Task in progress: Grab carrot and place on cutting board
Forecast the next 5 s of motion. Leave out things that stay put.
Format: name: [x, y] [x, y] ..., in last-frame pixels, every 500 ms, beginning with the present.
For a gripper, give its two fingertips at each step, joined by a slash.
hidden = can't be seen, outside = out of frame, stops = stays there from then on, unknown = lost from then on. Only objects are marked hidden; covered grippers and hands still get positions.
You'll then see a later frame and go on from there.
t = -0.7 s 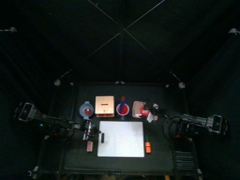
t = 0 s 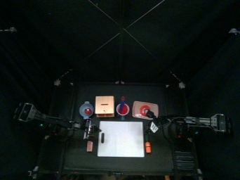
orange toy carrot: [148, 145] [148, 145] [148, 145] [148, 145] [148, 145] [148, 145] [148, 145] [145, 144] [135, 140] [125, 136] [122, 136]
robot's right gripper: [143, 132]/[146, 126] [147, 139]/[151, 135] [146, 140]/[152, 136] [143, 144]/[149, 140] [143, 146]/[150, 142] [143, 147]/[150, 143] [143, 147]/[150, 143] [143, 147]/[148, 144] [130, 140]/[135, 137] [119, 136]/[124, 134] [119, 135]/[124, 134]

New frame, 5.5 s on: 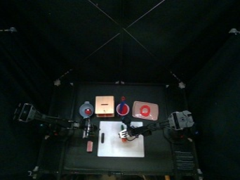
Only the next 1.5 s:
robot's right gripper: [119, 135]/[125, 133] [119, 134]/[126, 132] [119, 132]/[126, 129] [126, 128]/[131, 122]

